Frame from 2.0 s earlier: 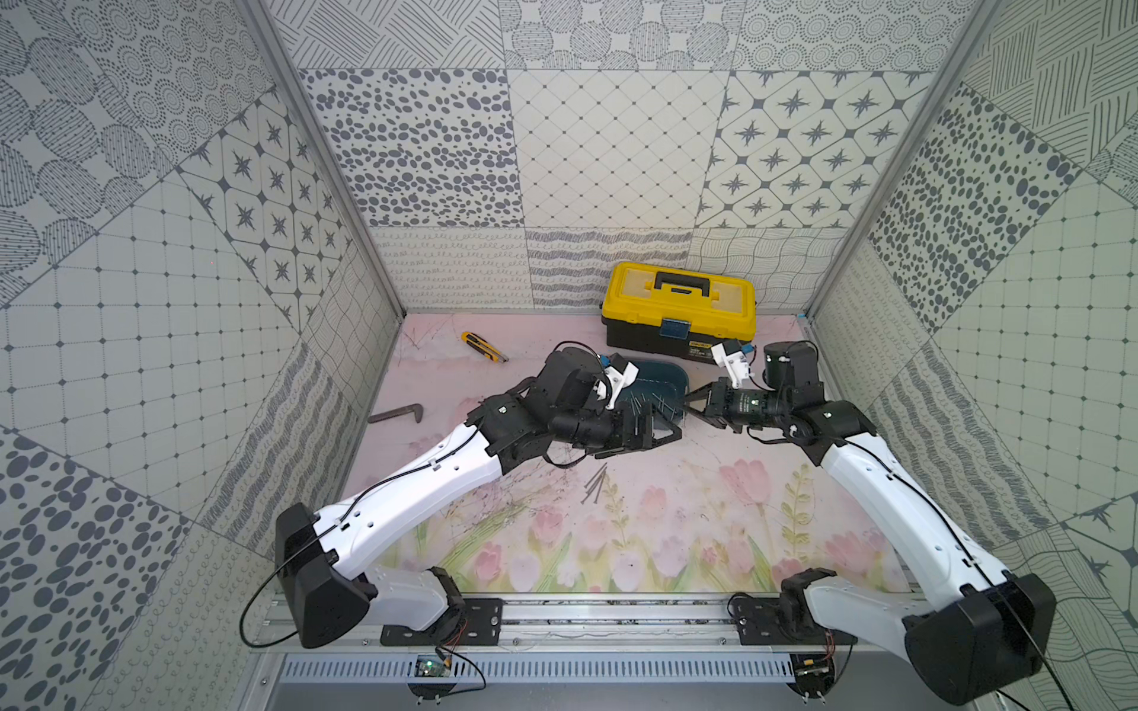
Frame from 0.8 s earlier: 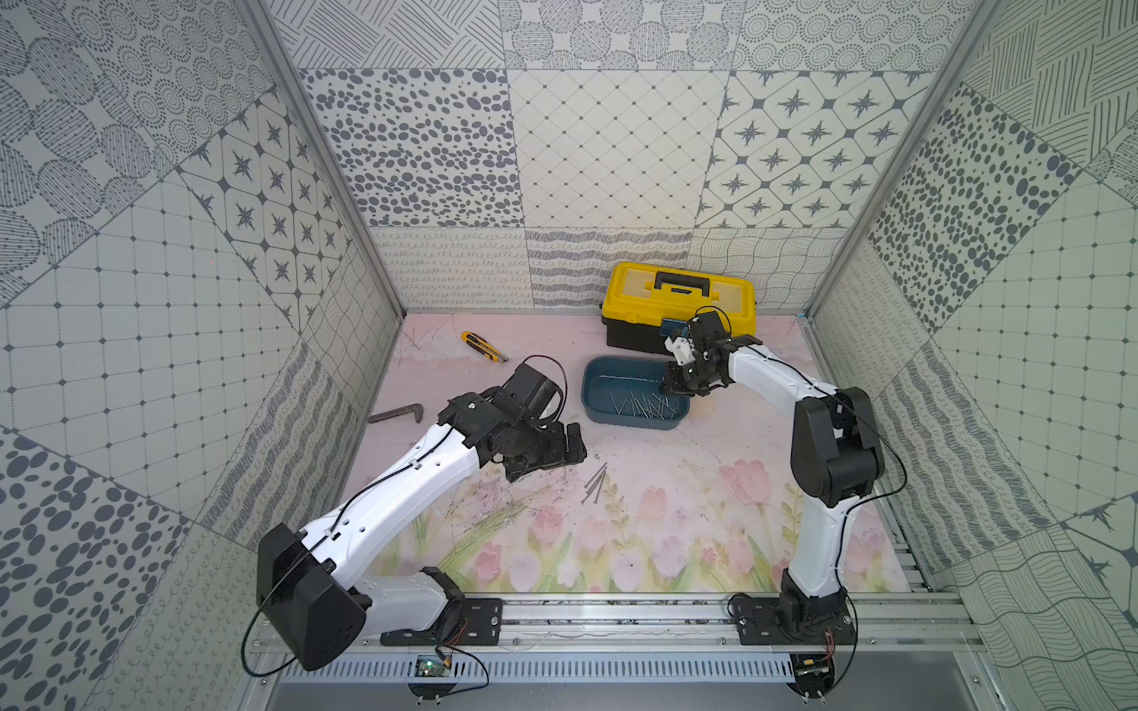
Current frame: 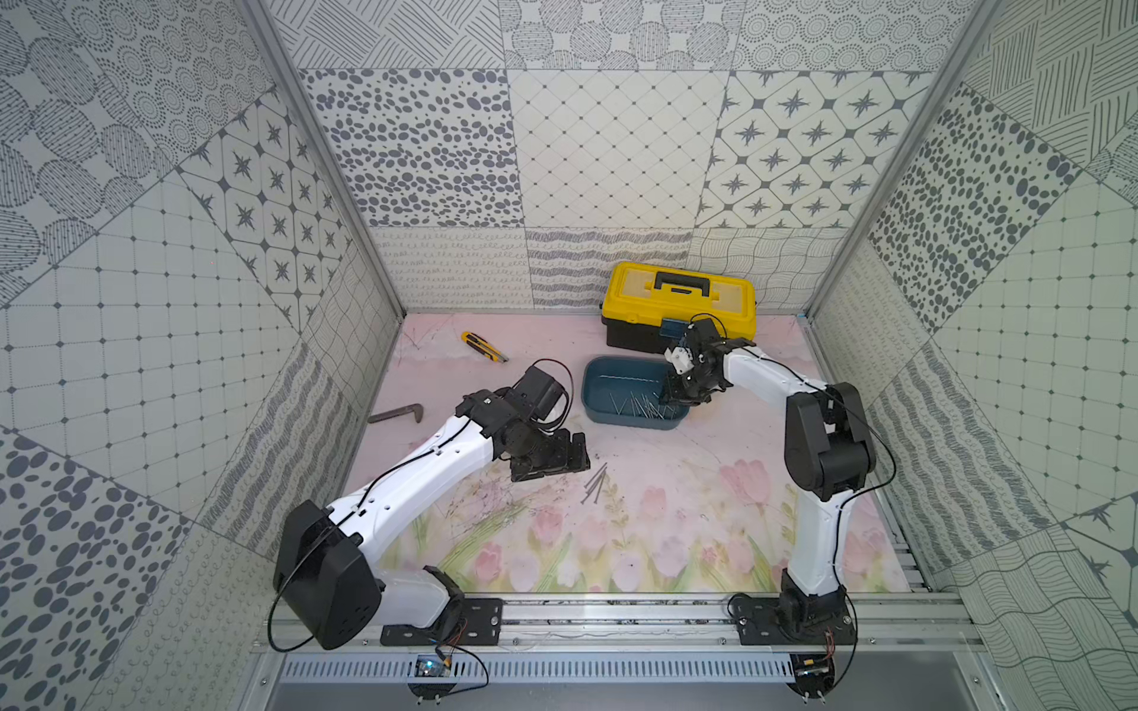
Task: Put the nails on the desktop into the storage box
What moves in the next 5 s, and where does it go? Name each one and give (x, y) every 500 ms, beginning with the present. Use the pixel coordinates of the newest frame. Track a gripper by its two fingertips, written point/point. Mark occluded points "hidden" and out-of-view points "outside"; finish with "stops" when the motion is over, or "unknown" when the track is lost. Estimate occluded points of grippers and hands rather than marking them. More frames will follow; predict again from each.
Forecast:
thin metal nail: (599, 487) (599, 487) (599, 487) (599, 487) (599, 487) (601, 488) (604, 490) (619, 476) (644, 452) (669, 428) (675, 422)
left gripper: (589, 467)/(587, 457) (596, 486)/(605, 482) (601, 498)/(614, 498) (601, 498)/(612, 499) (601, 498)/(610, 499) (602, 496)/(609, 498) (602, 495)/(608, 495) (618, 480)/(622, 479) (643, 457)/(646, 454) (669, 433)/(669, 428) (678, 424)/(677, 418)
right gripper: (660, 398)/(665, 402) (683, 421)/(686, 426) (698, 438)/(700, 443) (700, 444)/(702, 449) (702, 450)/(704, 456) (698, 448)/(700, 454) (694, 444)/(695, 450) (686, 435)/(688, 441) (676, 423)/(678, 431) (667, 411)/(669, 420) (669, 409)/(670, 416)

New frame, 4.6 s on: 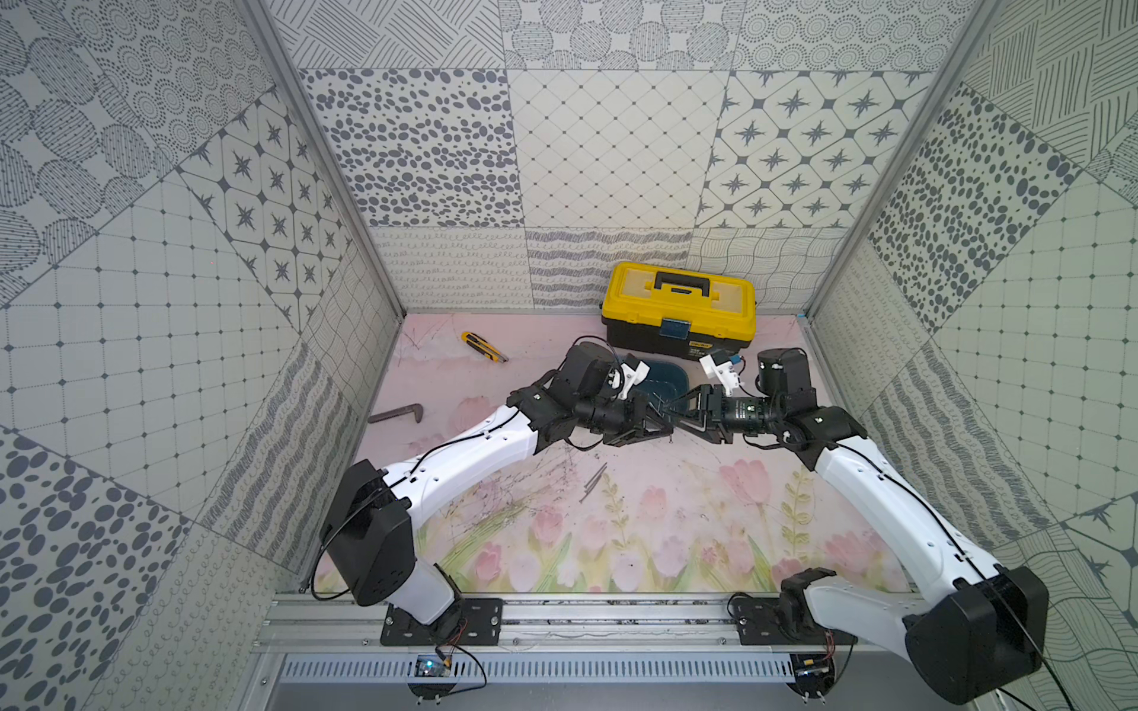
thin metal nail: (674, 423) (676, 422) (675, 415) (662, 383) (653, 358) (655, 360) (657, 371) (662, 389) (663, 397) (665, 407) (665, 407)
left gripper: (674, 428)/(674, 423) (679, 423)/(678, 417) (677, 419)/(676, 412) (651, 418)/(649, 411) (618, 427)/(615, 420) (590, 443)/(588, 435) (573, 466)/(572, 456) (572, 472)/(570, 460) (575, 473)/(574, 460) (580, 475)/(580, 462) (594, 475)/(596, 466)
right gripper: (665, 409)/(667, 418) (670, 409)/(671, 416) (671, 402)/(672, 407) (659, 370)/(660, 374) (650, 344)/(651, 348) (653, 345)/(655, 348) (654, 358)/(657, 360) (659, 378)/(662, 380) (657, 384)/(663, 387) (656, 350)/(660, 357) (676, 370)/(677, 379)

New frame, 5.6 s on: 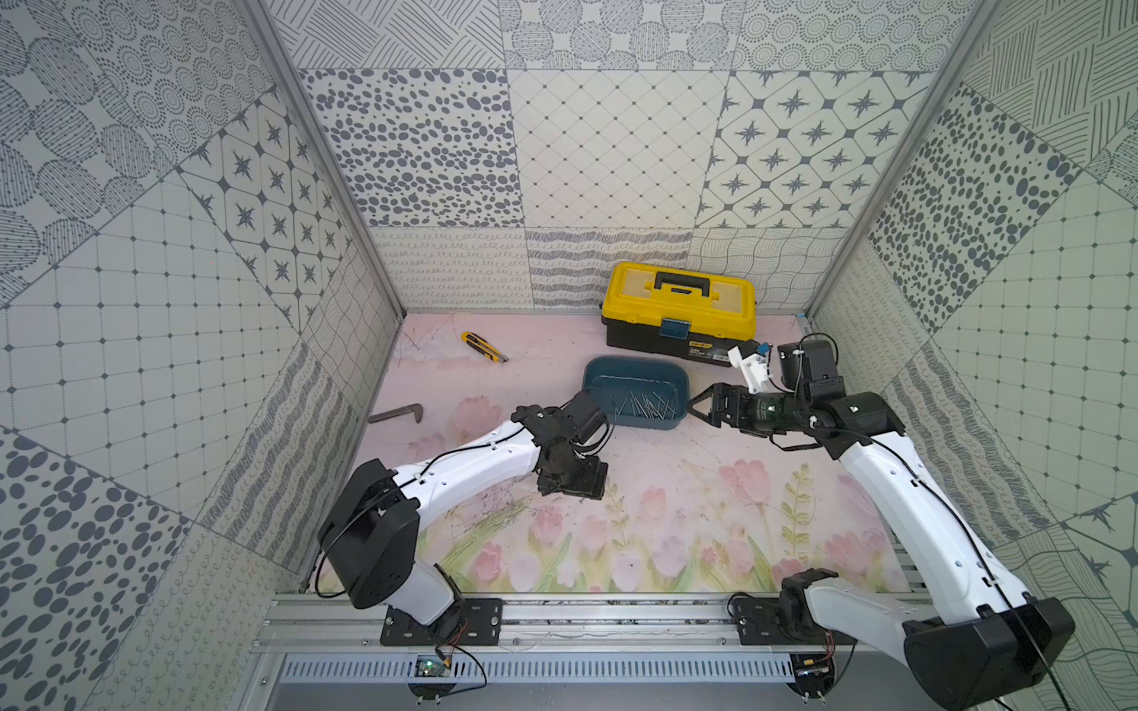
thin metal nail: (592, 487) (592, 487) (592, 487) hidden hidden hidden (608, 450) (626, 430) (628, 426) (625, 423) (628, 415)
left gripper: (592, 498)/(603, 494) (587, 498)/(599, 498) (585, 498)/(596, 499) (587, 501)/(595, 502) (589, 503)/(594, 505) (593, 481)/(598, 479) (609, 447)/(609, 442) (628, 432)/(628, 428) stops
right gripper: (686, 403)/(688, 411) (685, 407)/(687, 415) (685, 409)/(686, 416) (684, 409)/(686, 416) (682, 408)/(684, 416) (671, 404)/(673, 412) (632, 405)/(636, 414) (619, 405)/(622, 414) (616, 407)/(619, 416) (621, 407)/(622, 411) (625, 398)/(627, 402)

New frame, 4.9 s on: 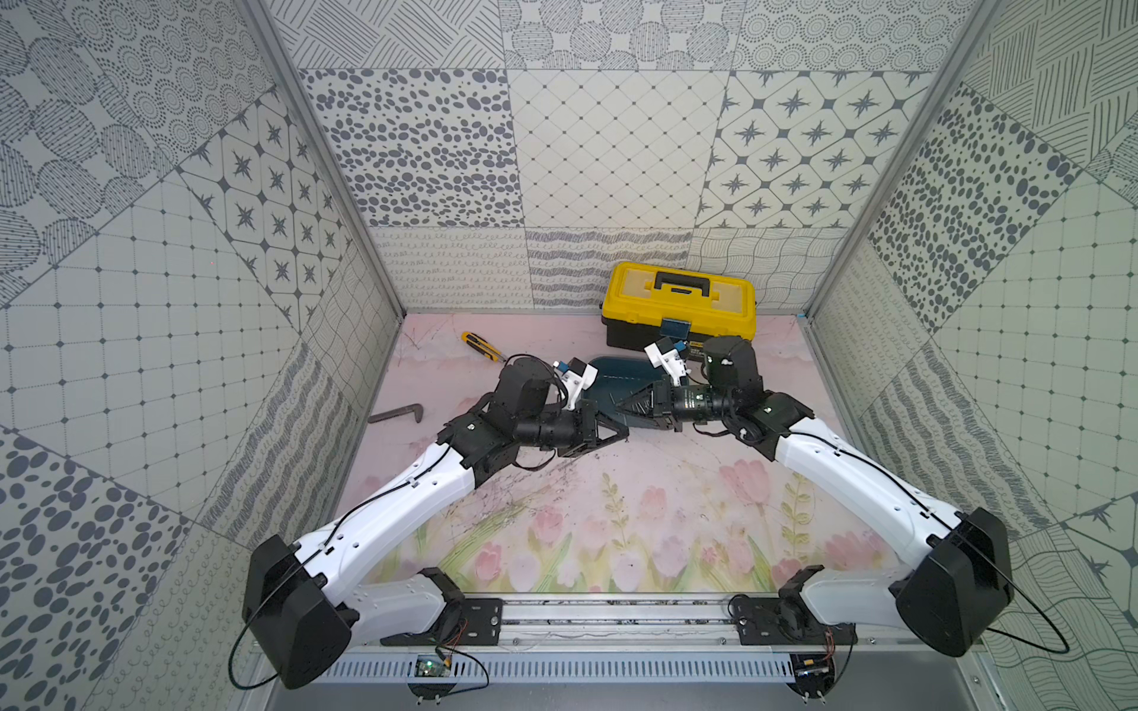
thin metal nail: (624, 421) (641, 396) (649, 381) (651, 385) (652, 393) (653, 403) stops
left gripper: (629, 435)/(628, 428) (615, 424)/(612, 417) (592, 437)/(589, 428) (572, 460)/(572, 450) (562, 478)/(565, 468) (565, 476)/(571, 467) (576, 475)/(585, 469) (579, 475)/(588, 469) (575, 470)/(584, 466) stops
right gripper: (621, 405)/(622, 409) (638, 379)/(640, 382) (645, 364)/(648, 367) (648, 368)/(651, 371) (649, 377)/(652, 380) (649, 389)/(654, 393) (670, 370)/(672, 377) (676, 396)/(678, 404) (676, 406)/(678, 413) (672, 407)/(674, 414) (660, 402)/(664, 410)

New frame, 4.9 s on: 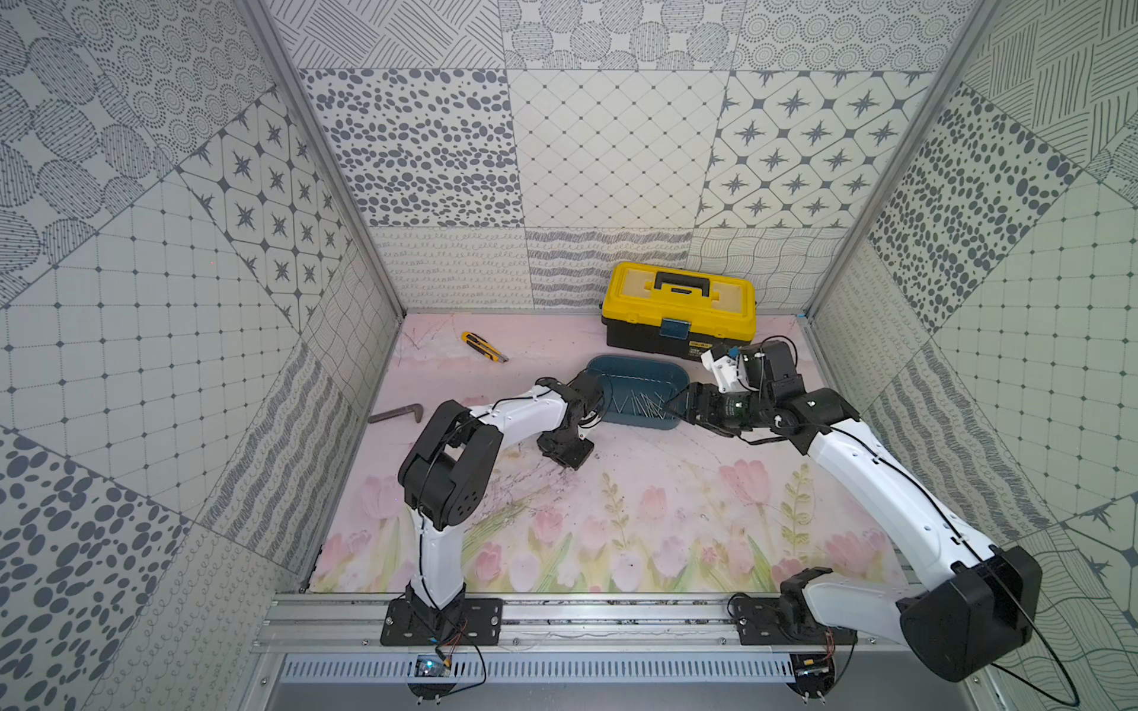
thin metal nail: hidden (578, 455) (599, 436) (617, 416) (621, 412) (622, 412) (622, 412) (623, 410) (627, 406) (642, 390) (658, 380)
left gripper: (573, 467)/(578, 467) (578, 451)/(583, 450) (599, 429)/(601, 426) (617, 409)/(617, 405) (621, 407)/(621, 403) (622, 407)/(622, 403) (621, 407)/(621, 402) (625, 391)/(623, 384) (623, 385)/(620, 376) (600, 417)/(597, 409) (579, 445)/(577, 438)
right gripper: (663, 405)/(667, 412) (649, 391)/(651, 398) (632, 391)/(634, 399) (619, 391)/(621, 400) (617, 391)/(619, 400) (615, 391)/(617, 398) (617, 391)/(619, 396) (617, 392)/(619, 396) (620, 389)/(622, 393) (637, 373)/(640, 376) (654, 362)/(658, 366)

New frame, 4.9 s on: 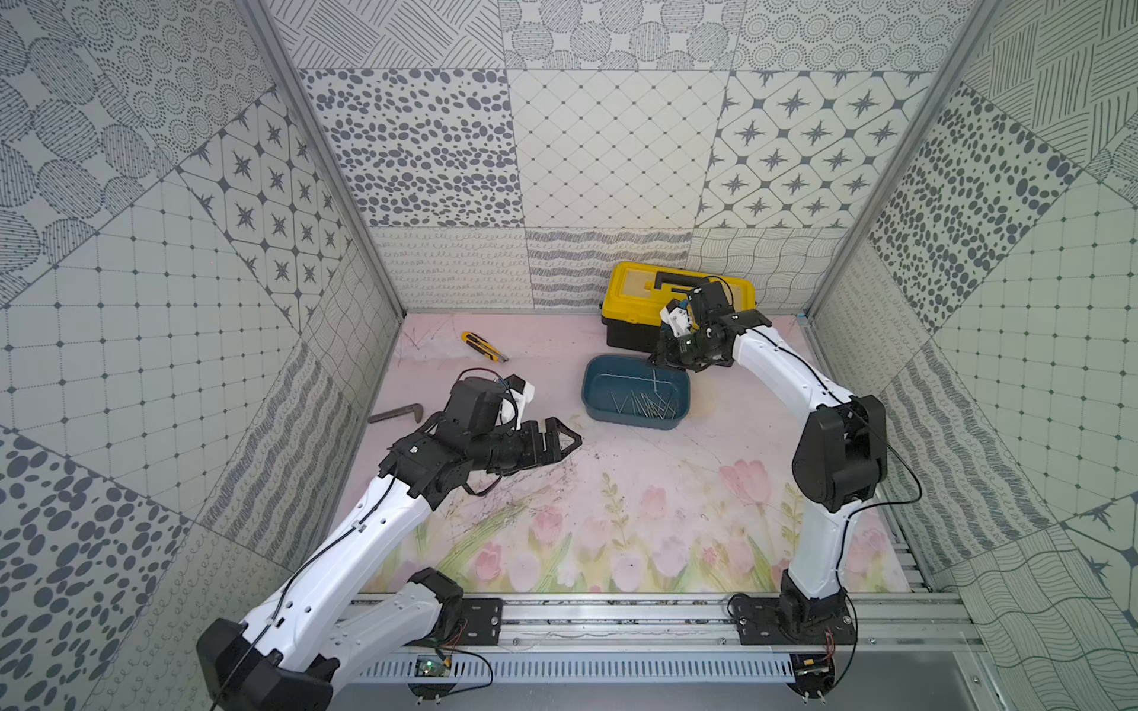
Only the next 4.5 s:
thin metal nail: (654, 377) (667, 390) (664, 400) stops
left gripper: (581, 443)/(580, 435) (571, 452)/(568, 445) (566, 460)/(563, 453) (570, 455)/(568, 448) (568, 457)/(572, 450) (564, 462)/(576, 455) (554, 464)/(569, 460) (548, 460)/(560, 459) (548, 454)/(558, 454) (548, 449)/(557, 449)
right gripper: (651, 359)/(654, 363) (663, 374)/(666, 377) (659, 385)/(665, 389) (659, 369)/(664, 375) (663, 381)/(666, 388) (667, 402)/(669, 409) (666, 413)/(669, 420) stops

